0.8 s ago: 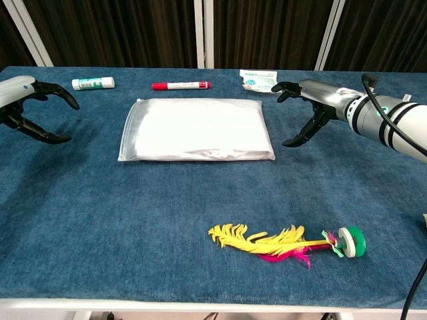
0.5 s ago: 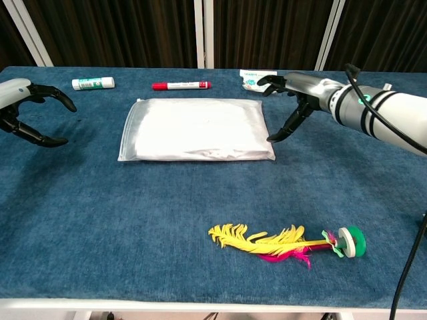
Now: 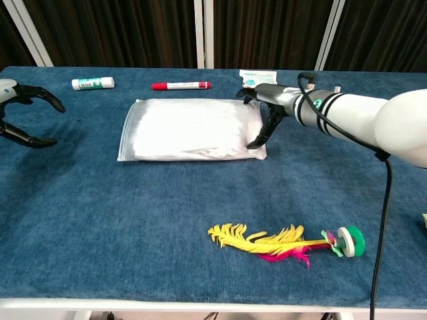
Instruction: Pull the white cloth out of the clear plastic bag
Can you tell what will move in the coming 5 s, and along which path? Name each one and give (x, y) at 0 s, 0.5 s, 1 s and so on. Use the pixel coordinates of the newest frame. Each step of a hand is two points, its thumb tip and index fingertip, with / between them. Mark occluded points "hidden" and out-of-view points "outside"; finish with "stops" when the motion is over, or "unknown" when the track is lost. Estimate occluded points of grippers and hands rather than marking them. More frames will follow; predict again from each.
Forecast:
clear plastic bag: (193, 130) (191, 148) (211, 169) (216, 152) (191, 147) (183, 153) (180, 158) (181, 159) (182, 159) (185, 156) (191, 154)
white cloth: (197, 130) (195, 148) (214, 169) (220, 152) (195, 147) (186, 153) (183, 158) (185, 160) (186, 160) (189, 157) (193, 155)
left robot hand: (57, 141)/(64, 111) (56, 147)/(66, 115) (59, 165)/(71, 135) (63, 173)/(74, 143) (79, 167)/(86, 142) (101, 164)/(110, 140) (112, 164)/(126, 137) (119, 163)/(135, 133) (127, 162)/(143, 133) (129, 159)/(143, 131) (124, 154)/(134, 127)
right robot hand: (247, 147)/(237, 96) (251, 155)/(239, 114) (282, 163)/(267, 129) (278, 147)/(274, 121) (252, 144)/(252, 119) (246, 154)/(242, 126) (245, 160)/(240, 129) (246, 162)/(239, 130) (244, 162)/(237, 129) (249, 155)/(241, 123) (261, 155)/(250, 109)

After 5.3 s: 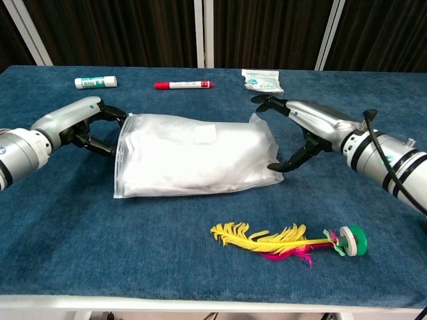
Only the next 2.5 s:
clear plastic bag: (195, 156) (195, 156) (195, 158) (194, 157) (209, 147) (278, 128)
white cloth: (195, 157) (195, 158) (195, 159) (192, 158) (182, 150) (138, 139)
left robot hand: (123, 154)/(129, 129) (121, 154)/(128, 130) (118, 156)/(126, 132) (115, 154)/(122, 132) (106, 140)/(108, 129) (57, 124)/(58, 115)
right robot hand: (268, 167)/(253, 101) (299, 134)/(271, 88) (275, 128)/(254, 109) (262, 129)/(250, 121) (278, 121)/(275, 115) (344, 105)/(341, 98)

